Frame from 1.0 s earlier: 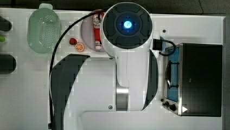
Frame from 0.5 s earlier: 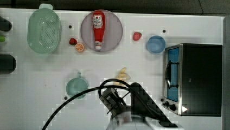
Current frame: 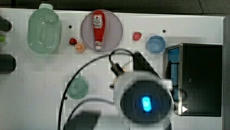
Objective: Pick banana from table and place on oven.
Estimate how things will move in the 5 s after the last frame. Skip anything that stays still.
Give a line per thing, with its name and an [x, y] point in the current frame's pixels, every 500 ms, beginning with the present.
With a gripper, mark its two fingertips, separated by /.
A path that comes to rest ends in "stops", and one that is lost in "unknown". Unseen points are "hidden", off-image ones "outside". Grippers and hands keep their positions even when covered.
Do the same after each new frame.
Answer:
peeled toy banana: [122, 77] hidden hidden [122, 77] hidden hidden hidden [136, 63] [154, 66] [185, 76] [206, 85]
gripper: [135, 95]/[120, 75] [130, 88]/[119, 75] [127, 80]/[117, 67] [128, 85]/[119, 73] [123, 86]/[116, 77] [122, 82]/[119, 78] [121, 83]/[117, 78] [127, 78]/[122, 72] [152, 74]/[146, 66] [191, 82]/[187, 76] [217, 94]/[211, 88]

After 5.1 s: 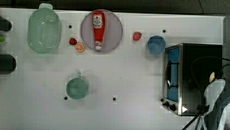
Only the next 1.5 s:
peeled toy banana: [210, 86] hidden hidden [202, 88]
gripper: [220, 96]/[213, 89] [218, 89]/[201, 76] [190, 86]/[173, 71] [147, 89]/[127, 68]

